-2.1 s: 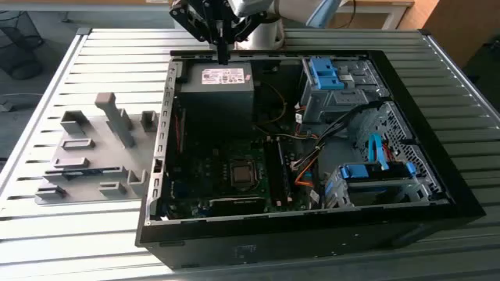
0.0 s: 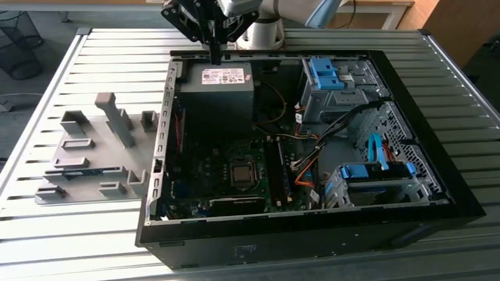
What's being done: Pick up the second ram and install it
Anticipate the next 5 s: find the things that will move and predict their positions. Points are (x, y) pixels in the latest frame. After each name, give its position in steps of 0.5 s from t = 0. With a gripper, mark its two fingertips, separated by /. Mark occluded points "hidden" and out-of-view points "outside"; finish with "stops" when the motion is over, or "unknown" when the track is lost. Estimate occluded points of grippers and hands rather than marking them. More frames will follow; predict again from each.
gripper: (216, 64)/(216, 64) (214, 65)/(214, 65) (213, 65)/(213, 65) (212, 65)/(212, 65) (211, 65)/(211, 65) (210, 65)/(210, 65) stops

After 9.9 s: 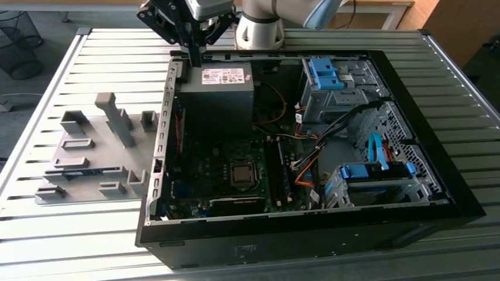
gripper: (197, 67)/(197, 67) (197, 67)/(197, 67) (190, 67)/(190, 67) (186, 67)/(186, 67) (181, 67)/(181, 67) (177, 67)/(177, 67) (175, 68)/(175, 68) (172, 68)/(172, 68) (169, 68)/(169, 68) (164, 68)/(164, 68) (159, 68)/(159, 68)

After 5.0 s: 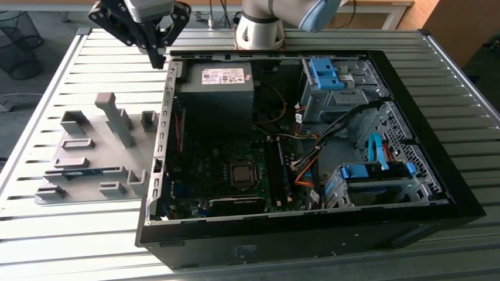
gripper: (159, 68)/(159, 68) (156, 68)/(156, 68) (153, 69)/(152, 69) (150, 69)/(150, 69) (148, 69)/(148, 69) (146, 69)/(145, 69) (144, 69)/(144, 69) (143, 69)/(143, 69) (142, 69)/(141, 69) (139, 69)/(139, 69) (137, 69)/(137, 69)

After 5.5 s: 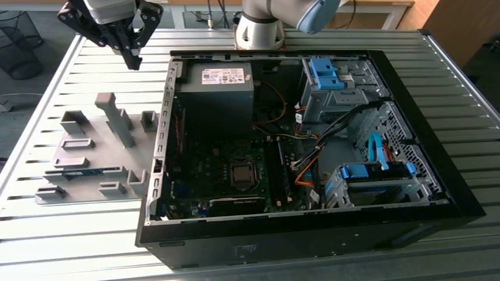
gripper: (136, 69)/(136, 69) (134, 69)/(134, 69) (133, 69)/(133, 69) (131, 70)/(131, 70) (128, 70)/(128, 70) (126, 70)/(126, 70) (124, 70)/(124, 70) (122, 70)/(122, 70) (118, 70)/(118, 70) (113, 73)/(113, 73) (108, 78)/(108, 78)

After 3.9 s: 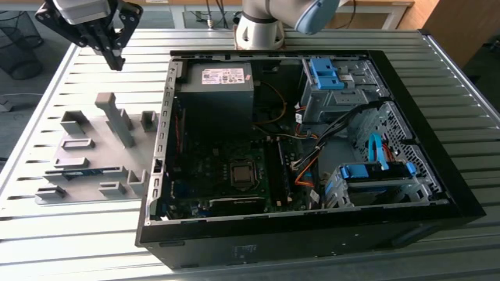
gripper: (119, 70)/(119, 70) (114, 72)/(114, 72) (110, 77)/(110, 77) (102, 80)/(102, 80) (96, 82)/(96, 82) (81, 85)/(81, 85) (74, 92)/(74, 92) (62, 97)/(62, 97) (46, 99)/(46, 99) stops

